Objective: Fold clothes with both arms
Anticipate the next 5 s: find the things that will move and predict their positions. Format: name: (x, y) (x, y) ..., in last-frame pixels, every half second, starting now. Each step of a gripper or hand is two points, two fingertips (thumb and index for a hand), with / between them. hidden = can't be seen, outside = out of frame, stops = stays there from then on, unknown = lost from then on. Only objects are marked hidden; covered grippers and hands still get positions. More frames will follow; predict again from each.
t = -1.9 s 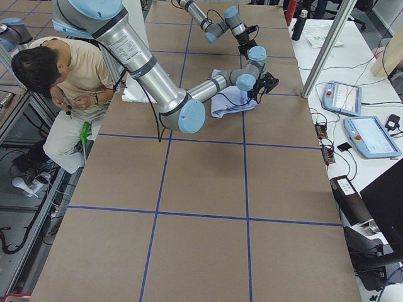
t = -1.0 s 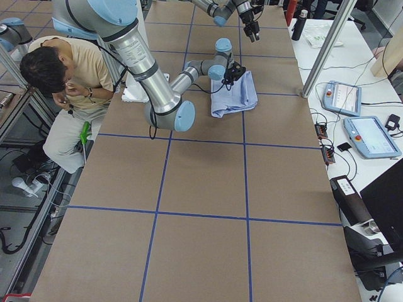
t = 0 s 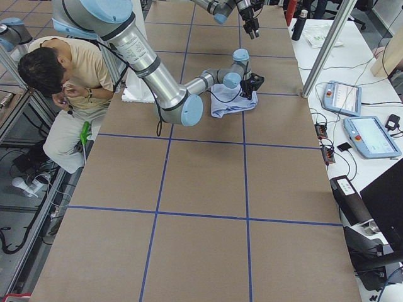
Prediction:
hand on the right: (66, 87)/(64, 93) (67, 92)/(65, 97) (68, 97)/(66, 101) stops
robot's left gripper: (253, 39)/(257, 38) (252, 39)/(256, 37) (247, 37)/(251, 35) (247, 35)/(249, 34) (246, 34)/(249, 33) (246, 34)/(249, 33) (245, 34)/(248, 32) (245, 33)/(248, 32) (245, 33)/(248, 32) (245, 31)/(247, 30) (242, 24)/(242, 25)
robot's right gripper: (250, 99)/(250, 99) (256, 84)/(256, 84) (243, 80)/(243, 80) (243, 83)/(243, 83) (252, 87)/(252, 87) (259, 79)/(259, 79) (255, 79)/(255, 79) (255, 81)/(255, 81) (261, 82)/(261, 82) (269, 87)/(269, 87) (268, 100)/(268, 100)

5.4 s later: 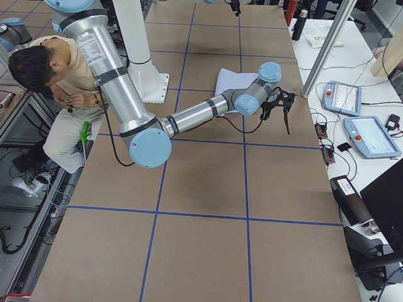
robot's left gripper: (239, 14)/(237, 17) (238, 2)/(234, 7) outside outside outside stops
robot's right gripper: (267, 118)/(267, 118) (244, 154)/(244, 154) (222, 177)/(223, 187) (216, 180)/(220, 201) (218, 179)/(221, 200) (217, 175)/(221, 196) (217, 173)/(221, 193) (217, 172)/(220, 193) (215, 173)/(219, 193) (215, 175)/(218, 195) (215, 175)/(217, 196)

